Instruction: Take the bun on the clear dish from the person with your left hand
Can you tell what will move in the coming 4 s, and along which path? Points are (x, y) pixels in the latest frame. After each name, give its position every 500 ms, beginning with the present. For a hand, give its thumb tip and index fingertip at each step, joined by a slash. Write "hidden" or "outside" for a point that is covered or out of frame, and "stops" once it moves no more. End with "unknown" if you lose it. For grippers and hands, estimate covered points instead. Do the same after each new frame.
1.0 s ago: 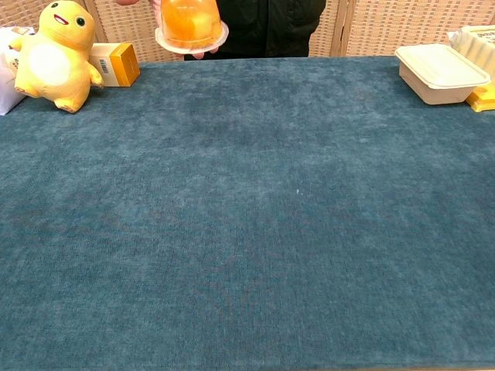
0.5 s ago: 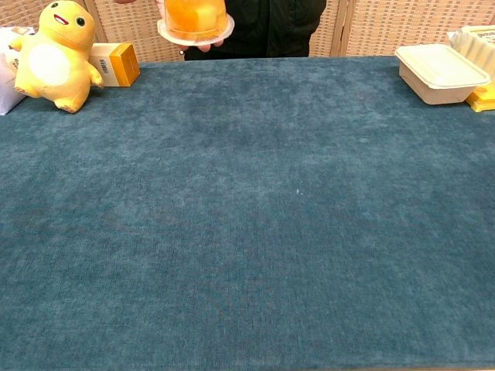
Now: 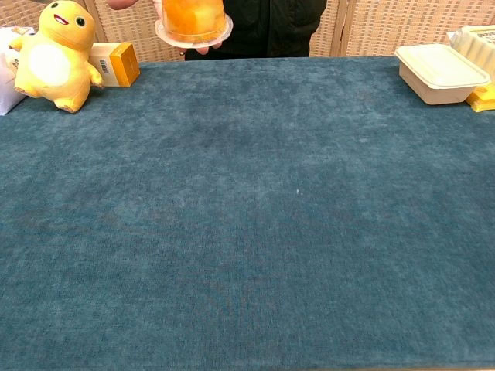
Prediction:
orange jelly-like bun in clear dish: (193, 15) (178, 12) (175, 0) (168, 0) hidden hidden (67, 0) (47, 111) (60, 158)
robot hand: outside (169, 43)/(193, 0) (179, 34)/(196, 0) (181, 20)/(190, 0) outside outside (72, 26)/(91, 0) (56, 140)/(68, 94) (63, 185)/(84, 121)
human hand: (111, 5)/(182, 50) (114, 0)/(181, 48) (126, 0)/(180, 34) (134, 12)/(159, 24) (147, 2)/(166, 4) (147, 3)/(165, 6) (116, 10)/(175, 21) (125, 13)/(181, 32) (123, 9)/(183, 28)

